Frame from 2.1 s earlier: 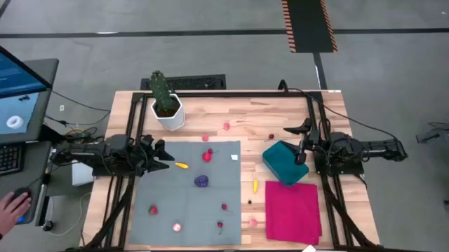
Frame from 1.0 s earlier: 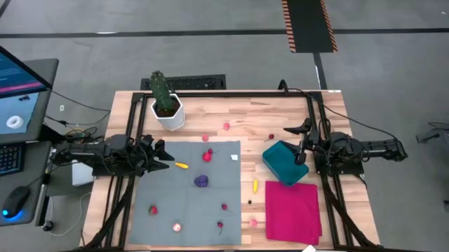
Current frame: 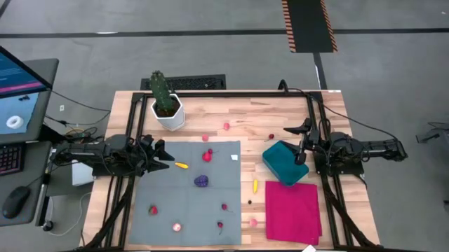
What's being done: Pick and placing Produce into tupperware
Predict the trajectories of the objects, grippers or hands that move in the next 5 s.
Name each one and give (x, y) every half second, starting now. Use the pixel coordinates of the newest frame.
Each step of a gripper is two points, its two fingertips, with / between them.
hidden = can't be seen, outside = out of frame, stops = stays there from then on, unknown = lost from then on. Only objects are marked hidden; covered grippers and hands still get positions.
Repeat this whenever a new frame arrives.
robot's left gripper: (174, 160)/(169, 167) (174, 160)/(169, 167) (174, 160)/(169, 167) (174, 160)/(169, 167) (174, 160)/(169, 167) (176, 150)/(173, 158) (171, 129)/(174, 137) (173, 132)/(175, 140) (173, 131)/(175, 140) (178, 135)/(180, 144) (186, 140)/(189, 148)
robot's right gripper: (281, 141)/(284, 129) (281, 141)/(284, 129) (281, 141)/(284, 129) (281, 141)/(284, 129) (281, 141)/(284, 129) (282, 140)/(283, 130) (282, 136)/(284, 128) (282, 134)/(285, 125) (280, 136)/(283, 126) (276, 134)/(280, 123) (266, 152)/(268, 140)

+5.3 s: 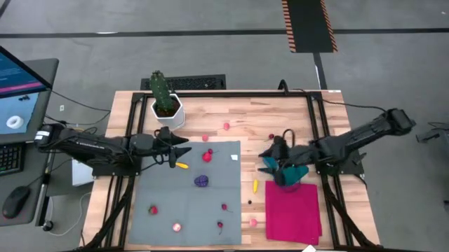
yellow toy banana: (255, 185) hidden hidden hidden hidden hidden hidden hidden hidden hidden (285, 151)
robot's right gripper: (257, 169)/(258, 156) (246, 186)/(253, 179) (248, 193)/(259, 188) (249, 192)/(260, 186) (243, 187)/(253, 182) (243, 185)/(254, 181) (245, 187)/(253, 182) (239, 183)/(241, 181) (254, 169)/(256, 167) (269, 160)/(271, 157) (288, 155)/(290, 152)

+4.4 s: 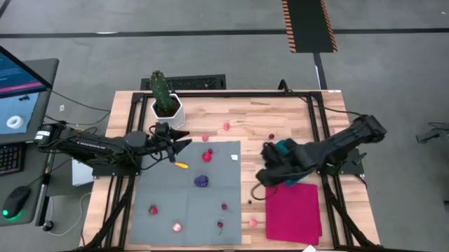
yellow toy banana: hidden (284, 150) (289, 155) (291, 157) (292, 154) (290, 149) (282, 143) (278, 147) (276, 152) stops
robot's left gripper: (190, 133)/(192, 141) (191, 137)/(193, 146) (192, 137)/(193, 146) (192, 140)/(193, 150) stops
robot's right gripper: (266, 162)/(268, 159) (284, 154)/(286, 151) (292, 161)/(293, 158) (290, 161)/(291, 158) (293, 155)/(293, 153) (288, 147)/(288, 146) (282, 142)/(282, 141) (278, 147)/(278, 146) (276, 149)/(276, 148) (275, 153)/(278, 148) (270, 157)/(270, 151)

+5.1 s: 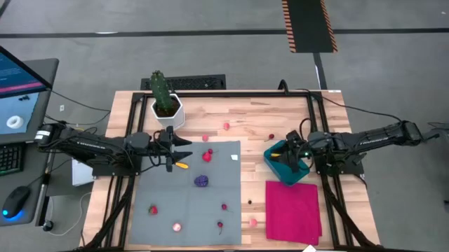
robot's right gripper: (270, 159)/(270, 152) (260, 180)/(258, 170) (252, 202)/(252, 192) (254, 221)/(254, 212) (254, 228)/(253, 219) (253, 229)/(253, 220) (252, 229)/(252, 220) (252, 230)/(253, 220) (252, 231)/(253, 222) (247, 223)/(247, 216) (241, 201)/(241, 192)

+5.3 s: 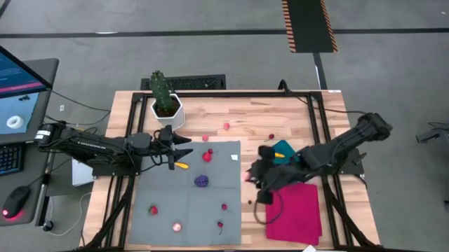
pink toy peach: (246, 176) (264, 151) (272, 142) (272, 136) (274, 136) (283, 152) (287, 158) hidden hidden hidden hidden
robot's left gripper: (192, 140)/(193, 149) (192, 140)/(193, 149) (189, 131)/(192, 139) (189, 131)/(192, 139) (188, 130)/(192, 138) (189, 132)/(192, 139) (189, 131)/(192, 139) (189, 131)/(192, 139) (189, 131)/(192, 139) (189, 132)/(193, 140) (193, 141)/(193, 150)
robot's right gripper: (246, 180)/(246, 172) (261, 156)/(262, 149) (269, 145)/(270, 143) (269, 132)/(270, 134) (270, 135)/(270, 132) (282, 158)/(283, 154) (284, 163)/(287, 159) (283, 164)/(287, 160) (280, 162)/(288, 156) (266, 162)/(271, 155) (258, 163)/(256, 153)

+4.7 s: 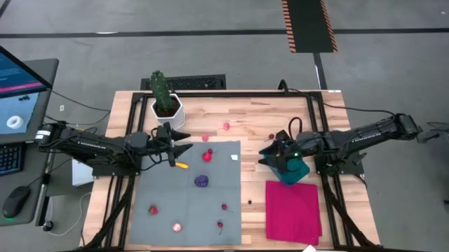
purple toy grapes: (201, 181) (201, 181) (201, 181) (201, 181) (202, 181) (202, 181) (203, 182) (203, 181) (203, 178) (200, 176) (190, 173)
robot's left gripper: (192, 136)/(193, 145) (193, 145)/(193, 154) (193, 167)/(191, 177) (199, 170)/(200, 180) (204, 174)/(204, 185) (203, 177)/(204, 187) (204, 177)/(204, 187) (205, 177)/(206, 184) (205, 173)/(205, 182) (203, 170)/(201, 180) (188, 167)/(186, 176)
robot's right gripper: (258, 161)/(259, 152) (254, 165)/(253, 153) (246, 178)/(244, 165) (251, 185)/(247, 170) (252, 187)/(248, 172) (253, 188)/(248, 173) (253, 188)/(248, 173) (253, 188)/(248, 173) (253, 188)/(248, 173) (279, 177)/(272, 161) (300, 172)/(291, 157)

